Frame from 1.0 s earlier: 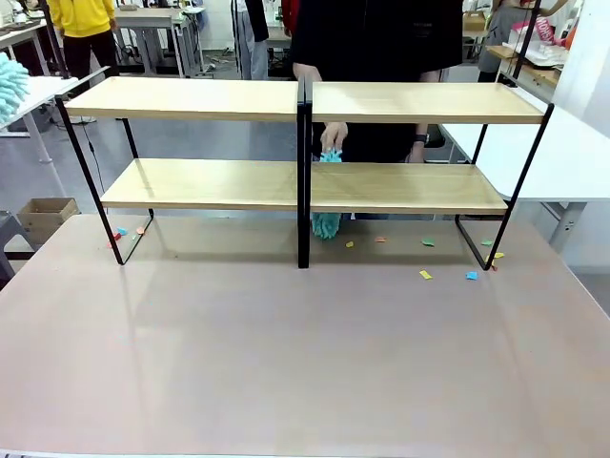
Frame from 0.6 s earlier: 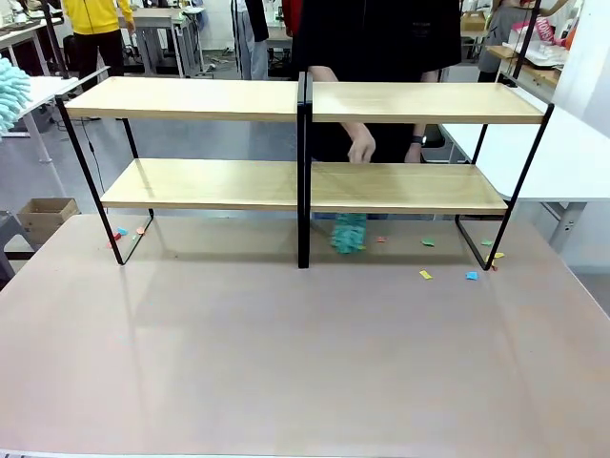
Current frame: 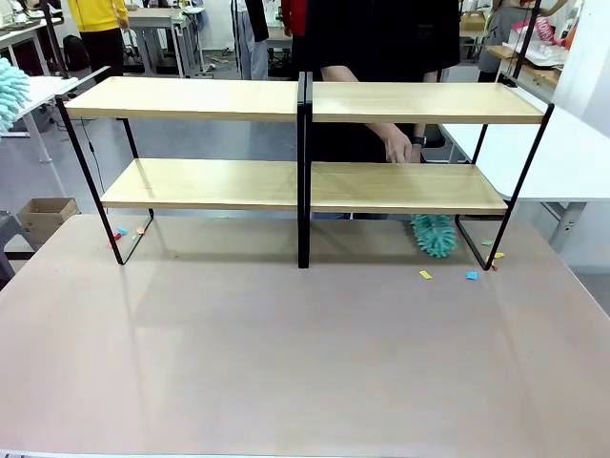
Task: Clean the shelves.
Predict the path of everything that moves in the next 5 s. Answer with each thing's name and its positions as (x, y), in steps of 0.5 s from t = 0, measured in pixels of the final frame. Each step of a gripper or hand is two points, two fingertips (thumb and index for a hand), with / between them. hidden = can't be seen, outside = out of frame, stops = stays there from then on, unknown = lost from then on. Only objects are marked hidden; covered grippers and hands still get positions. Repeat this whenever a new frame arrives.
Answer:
turquoise microfiber duster: (4, 95) (43, 149) (91, 347) (88, 334) (102, 319) (119, 321) (130, 341) (141, 365) stops
turquoise microfiber duster: (425, 212) (452, 208) (431, 193) (431, 204) (440, 196) (426, 201) (419, 200) (421, 185) (344, 193) hidden hidden
orange paper scrap: hidden hidden (462, 239) (462, 239) (462, 239) (462, 239) (471, 240) (486, 240) stops
green paper scrap: (487, 242) (488, 242) (512, 247) (512, 247) (512, 247) (512, 247) (512, 247) (512, 247) hidden (512, 247) (512, 247)
hand on the left: (408, 162)/(403, 170) (419, 160)/(417, 168) (404, 155)/(399, 164) (409, 157)/(405, 166) (417, 154)/(412, 163) (408, 156)/(403, 165) (402, 155)/(397, 165) (399, 148)/(393, 157) (328, 158)/(323, 168) (287, 188)/(282, 200) (279, 205)/(274, 218)
hand on the right: (402, 180)/(407, 192) (406, 180)/(411, 192) (407, 181)/(412, 193) (407, 181)/(412, 193) (408, 181)/(413, 193) (407, 182)/(412, 193) (407, 183)/(412, 194) (407, 183)/(412, 195) (404, 188)/(409, 200) (395, 201)/(398, 212) (389, 210)/(394, 219)
robot's left gripper: outside outside outside outside outside outside outside/(3, 351) (32, 311)/(34, 312) (24, 263)/(32, 283) outside/(0, 215) outside/(12, 209)
robot's right gripper: outside outside/(596, 63) (490, 164)/(478, 173) (499, 276)/(493, 285) (513, 285)/(500, 288) (511, 285)/(498, 289) (511, 285)/(498, 289) (511, 285)/(498, 289) (510, 285)/(498, 289) (515, 228)/(512, 177) (537, 221)/(541, 157)

